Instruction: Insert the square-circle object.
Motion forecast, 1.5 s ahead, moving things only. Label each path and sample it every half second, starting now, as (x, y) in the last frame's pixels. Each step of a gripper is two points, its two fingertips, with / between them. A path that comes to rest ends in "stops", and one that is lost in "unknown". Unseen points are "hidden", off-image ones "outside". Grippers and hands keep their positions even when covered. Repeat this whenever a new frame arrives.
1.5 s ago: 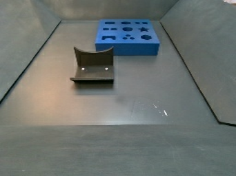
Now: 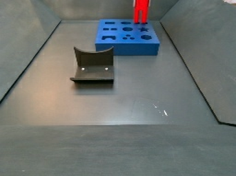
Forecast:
red square-circle peg: (141, 9) (143, 12) (145, 16) (144, 18)
robot gripper: (134, 7)/(149, 7) (136, 11)/(151, 11) (138, 15)/(153, 15) (137, 17)/(151, 17)

